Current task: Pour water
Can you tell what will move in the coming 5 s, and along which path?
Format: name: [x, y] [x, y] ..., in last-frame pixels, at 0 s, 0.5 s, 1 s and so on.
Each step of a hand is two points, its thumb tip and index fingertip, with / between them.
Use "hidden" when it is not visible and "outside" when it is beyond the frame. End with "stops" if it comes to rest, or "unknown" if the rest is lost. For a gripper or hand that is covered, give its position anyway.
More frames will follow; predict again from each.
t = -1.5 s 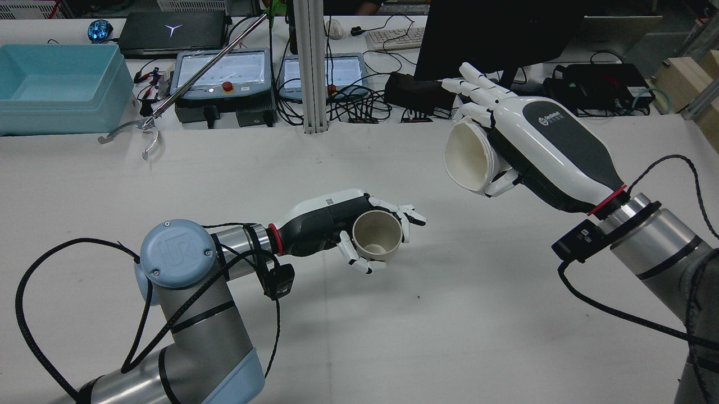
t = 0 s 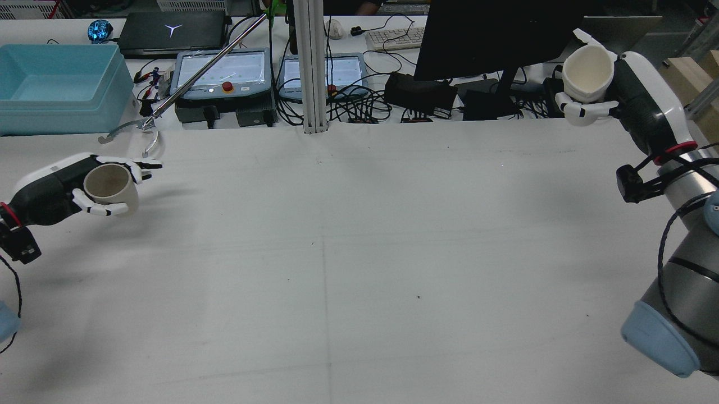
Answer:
beige paper cup: [112, 189] hidden hidden [2, 235] [1, 230] [1, 232] stops
white paper cup: [585, 83] [616, 108] [615, 113] [613, 114] [612, 114] [611, 114] [610, 114] [610, 114] [607, 124] [603, 140] [598, 156]
left robot hand: [126, 208]/[161, 166] [11, 217]/[31, 171] [2, 235]/[19, 194] [4, 242]/[34, 201] [1, 238]/[31, 194] [0, 240]/[31, 193] [0, 242]/[25, 190] [0, 244]/[21, 187] outside outside outside
right robot hand: [565, 108]/[576, 31] [595, 122]/[612, 65] [593, 125]/[610, 72] [592, 125]/[608, 72] [591, 126]/[607, 73] [590, 126]/[606, 73] [590, 126]/[605, 73] [590, 126]/[604, 73] [589, 135]/[600, 84] [587, 151]/[593, 102] [586, 167]/[586, 120]

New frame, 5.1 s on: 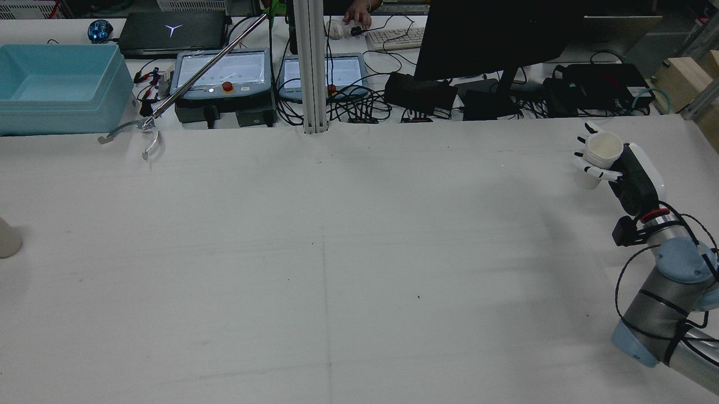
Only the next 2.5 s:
white paper cup: [598, 158] [591, 174] [590, 180] [582, 194] stops
right robot hand: [585, 169]/[585, 123] [579, 187]/[578, 141] [573, 189]/[581, 147] [572, 195]/[585, 155] [575, 198]/[592, 150] [578, 200]/[599, 145]

